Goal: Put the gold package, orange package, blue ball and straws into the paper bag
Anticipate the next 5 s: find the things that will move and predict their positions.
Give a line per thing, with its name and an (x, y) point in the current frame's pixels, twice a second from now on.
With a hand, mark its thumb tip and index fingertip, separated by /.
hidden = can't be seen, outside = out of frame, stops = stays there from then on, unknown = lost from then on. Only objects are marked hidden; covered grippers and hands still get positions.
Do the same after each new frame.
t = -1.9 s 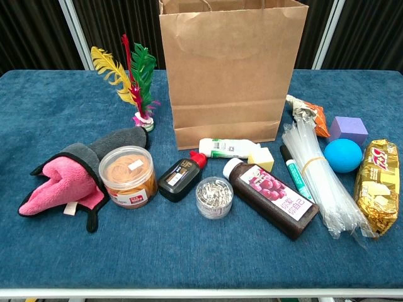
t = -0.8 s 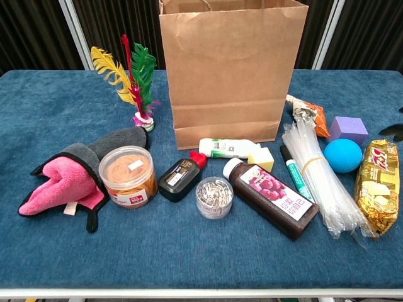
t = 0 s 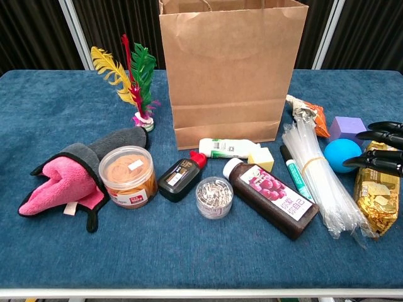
gold foil package: (377, 187) (377, 187) (379, 190) (384, 182) (389, 156) (385, 31) hidden hidden (239, 1) (237, 8) hidden
brown paper bag: (230, 70) (230, 70) (230, 70) (230, 70) (230, 70) (230, 70) (230, 70) (230, 70) (230, 70) (233, 73) (228, 54)
five-fingered robot hand: (402, 211)/(343, 164) (398, 218)/(335, 173) (398, 208)/(340, 175) (402, 192)/(368, 174) (402, 174)/(390, 152) outside outside outside outside outside outside

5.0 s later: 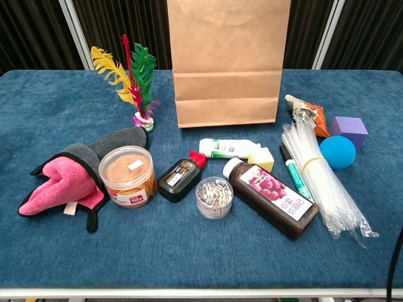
purple cube: (348, 132) (348, 132) (348, 132) (348, 132) (349, 131) (356, 105) (370, 19) hidden hidden hidden hidden
brown paper bag: (228, 54) (229, 61) (229, 65) stops
five-fingered robot hand: outside outside outside (367, 141)/(349, 86) (356, 144)/(338, 99) (357, 113)/(348, 88) (373, 26)/(362, 0) outside outside (340, 86)/(338, 25) (315, 108)/(314, 57)

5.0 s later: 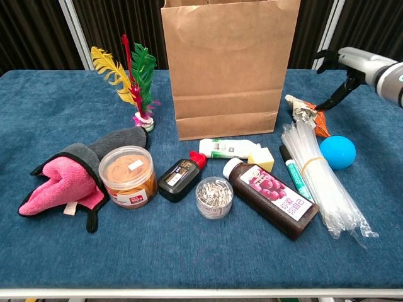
crumpled orange package: (309, 115) (310, 115) (309, 115) (317, 109) (322, 68) hidden (236, 2) hidden hidden hidden hidden
five-fingered robot hand: (315, 108)/(314, 57) (311, 118)/(306, 71) (311, 125)/(300, 84) (307, 113)/(309, 85) (310, 69)/(314, 38) outside outside outside outside (356, 156)/(344, 111) (344, 167)/(331, 123)

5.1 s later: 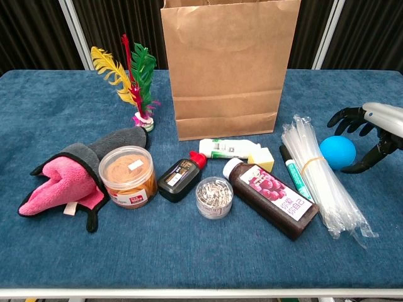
blue ball: (338, 152) (338, 152) (338, 142) (344, 108) hidden hidden hidden hidden hidden hidden hidden
five-fingered robot hand: (341, 170)/(328, 126) (334, 171)/(325, 135) (335, 160)/(326, 130) (341, 128)/(331, 93) outside outside (402, 107)/(351, 47) (374, 127)/(321, 64) (353, 171)/(289, 136) (338, 185)/(281, 160) (335, 183)/(310, 169)

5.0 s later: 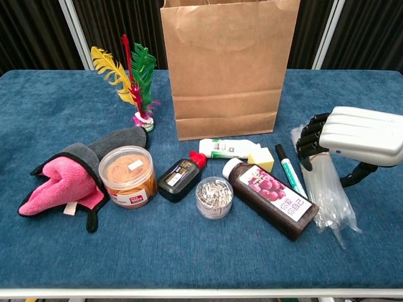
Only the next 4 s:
bundle of clear straws: (323, 178) (328, 144) (331, 68) hidden hidden (225, 1) (225, 6) (229, 22) (229, 22)
five-fingered robot hand: (335, 183)/(310, 169) (351, 145)/(322, 134) (354, 57)/(326, 49) outside outside outside outside outside outside

